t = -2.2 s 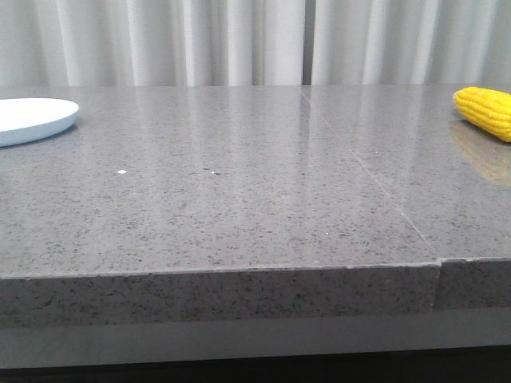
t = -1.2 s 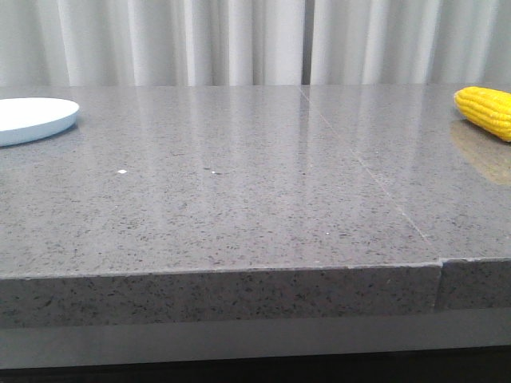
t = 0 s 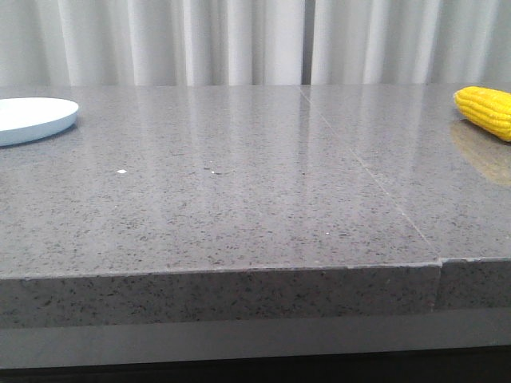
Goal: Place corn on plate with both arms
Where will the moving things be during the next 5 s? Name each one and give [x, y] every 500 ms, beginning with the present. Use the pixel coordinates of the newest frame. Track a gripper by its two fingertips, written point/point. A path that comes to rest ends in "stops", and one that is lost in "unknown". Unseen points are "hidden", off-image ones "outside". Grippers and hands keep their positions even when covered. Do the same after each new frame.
light blue plate: [3, 121] [3, 121] [3, 121] [3, 121] [3, 121] [3, 121] [7, 121] [8, 80] [39, 29] [143, 28] [184, 95]
robot's left gripper: outside outside outside outside outside outside outside outside outside outside [136, 74]/[137, 74]

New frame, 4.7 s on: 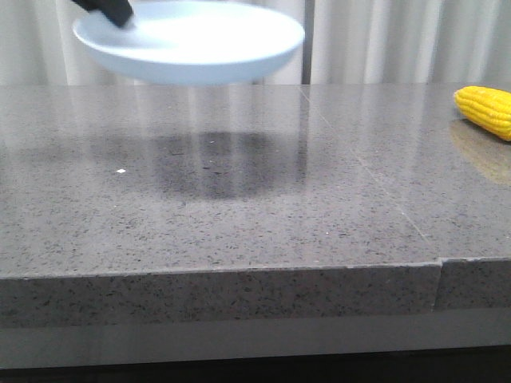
light blue plate: [189, 42] [181, 129] [195, 128] [202, 138] [203, 145] stops
robot's left gripper: [119, 11]/[120, 10] [123, 96]/[124, 96] [140, 99]/[141, 98] [128, 105]/[145, 100] [98, 36]/[132, 33] outside outside outside stops
robot's right gripper: outside outside outside outside outside outside outside outside outside [498, 44]/outside [472, 113]/outside

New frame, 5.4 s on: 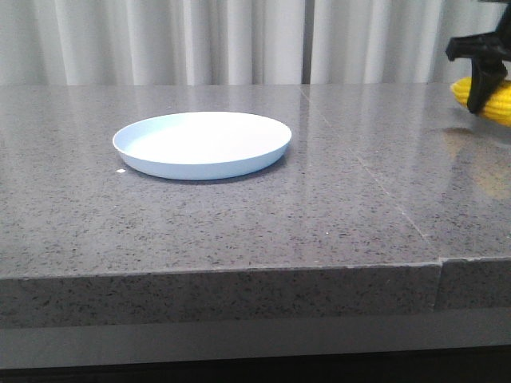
yellow corn cob: [493, 101] [358, 43] [235, 67] [203, 115] [195, 123] stops
robot's right gripper: [471, 102]/[506, 104] [337, 33]/[369, 39] [202, 56]/[239, 66] [176, 118]/[212, 126] [189, 46]/[249, 57] outside outside outside outside stops

